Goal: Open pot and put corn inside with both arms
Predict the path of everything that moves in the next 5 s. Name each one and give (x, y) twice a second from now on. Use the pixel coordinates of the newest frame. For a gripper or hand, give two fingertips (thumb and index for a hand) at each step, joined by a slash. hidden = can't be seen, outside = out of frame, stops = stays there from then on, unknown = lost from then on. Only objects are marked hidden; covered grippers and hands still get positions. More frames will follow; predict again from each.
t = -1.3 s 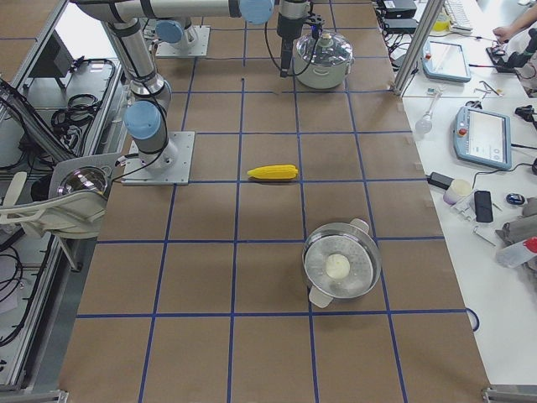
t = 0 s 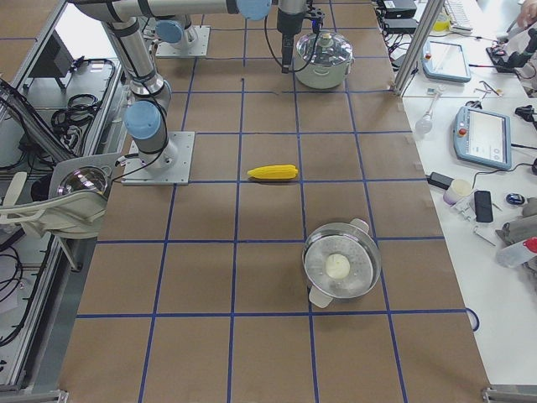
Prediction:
human hand: (509, 29)/(498, 39) (509, 30)/(499, 39) (508, 30)/(500, 39) (504, 31)/(500, 40) (500, 31)/(499, 41) (496, 32)/(499, 42) stops
robot's left gripper: outside outside outside outside outside outside outside outside/(316, 9) (329, 23)/(332, 33) (328, 34)/(330, 45) (328, 35)/(330, 44)
robot's right gripper: (286, 57)/(285, 73) (287, 53)/(286, 69) (287, 53)/(286, 70) (288, 56)/(287, 72) (291, 64)/(289, 80) (298, 77)/(295, 93) (308, 108)/(304, 124) (294, 140)/(290, 158) (275, 155)/(271, 173) (272, 161)/(270, 179) (278, 167)/(277, 182)

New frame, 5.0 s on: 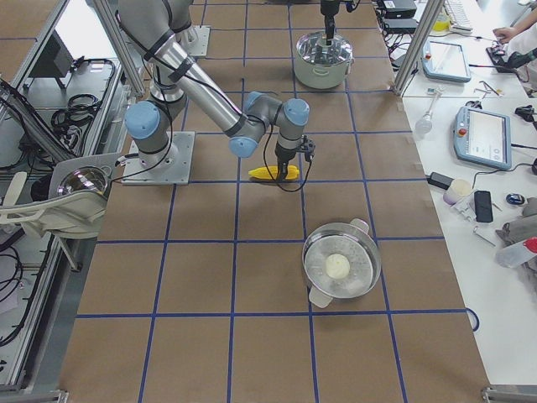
yellow corn cob: (274, 172) (289, 167) (312, 108) (323, 73) (328, 55) (332, 37) (329, 47) (325, 58) stops
glass pot lid: (324, 47) (324, 47) (327, 36) (326, 20) (312, 16) (298, 14) (296, 21) (293, 28) stops
robot's left gripper: (328, 35)/(330, 44) (328, 35)/(329, 43) (330, 31)/(331, 38) (329, 5)/(331, 11) outside outside/(310, 5) (303, 10)/(304, 15) (297, 14)/(297, 19) (296, 16)/(297, 20) (297, 17)/(298, 22) (299, 13)/(299, 20)
robot's right gripper: (278, 168)/(278, 181) (295, 166)/(295, 175) (318, 117)/(318, 125) (329, 73)/(328, 79) (337, 47)/(337, 53) (337, 37)/(338, 43) (332, 37)/(335, 43) (330, 30)/(336, 44) (327, 33)/(332, 47) (320, 44)/(322, 59) (304, 57)/(303, 72)

